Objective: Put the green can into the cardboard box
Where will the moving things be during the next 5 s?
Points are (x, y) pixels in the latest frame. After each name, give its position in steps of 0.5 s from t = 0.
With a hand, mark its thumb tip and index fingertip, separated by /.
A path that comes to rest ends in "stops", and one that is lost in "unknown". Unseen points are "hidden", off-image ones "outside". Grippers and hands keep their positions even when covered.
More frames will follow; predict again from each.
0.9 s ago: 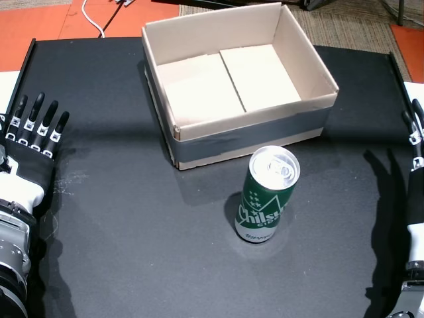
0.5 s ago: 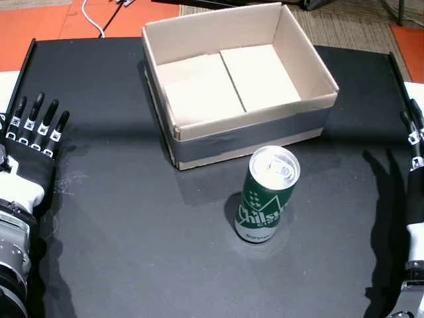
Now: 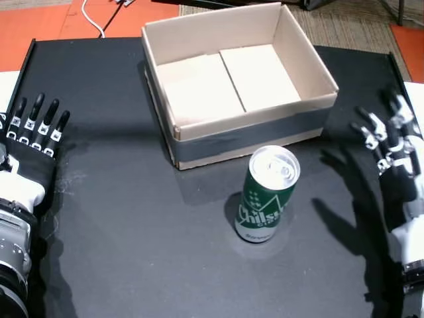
green soda can: (266, 194) (266, 194) (266, 194) (266, 194) (262, 195) (259, 196) (258, 191) (260, 189) (259, 71) hidden hidden
left robot hand: (4, 116)/(24, 99) (4, 115)/(25, 98) (4, 115)/(25, 97) (5, 114)/(26, 95) (4, 115)/(25, 96) (4, 116)/(23, 97) (5, 116)/(25, 97) (5, 116)/(25, 95) (6, 117)/(27, 96) (11, 118)/(29, 98) (17, 118)/(34, 95)
right robot hand: (408, 138)/(394, 93) (359, 160)/(348, 102) (310, 182)/(303, 111) (260, 203)/(257, 121) (240, 209)/(235, 133) (219, 215)/(213, 145) (205, 194)/(222, 151) (208, 197)/(222, 152) (190, 86)/(201, 54) (211, 17)/(225, 7) (200, 1)/(216, 0)

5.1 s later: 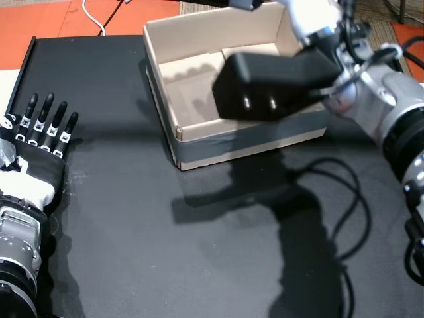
green soda can: hidden hidden hidden (242, 32) (228, 43) (203, 65) (192, 59) (194, 56) stops
left robot hand: (18, 119)/(35, 95) (22, 119)/(40, 94) (26, 119)/(44, 94) (30, 119)/(49, 93) (31, 119)/(49, 93) (31, 119)/(49, 94) (30, 119)/(48, 94) (29, 119)/(46, 95) (25, 120)/(42, 96) (21, 119)/(38, 96) (16, 119)/(35, 94)
right robot hand: (195, 0)/(212, 0) (189, 20)/(204, 3) (182, 41)/(195, 5) (175, 61)/(187, 8) (173, 58)/(184, 10) (177, 60)/(187, 16) (180, 50)/(191, 11) (179, 11)/(195, 0) outside outside (345, 67)/(390, 37)

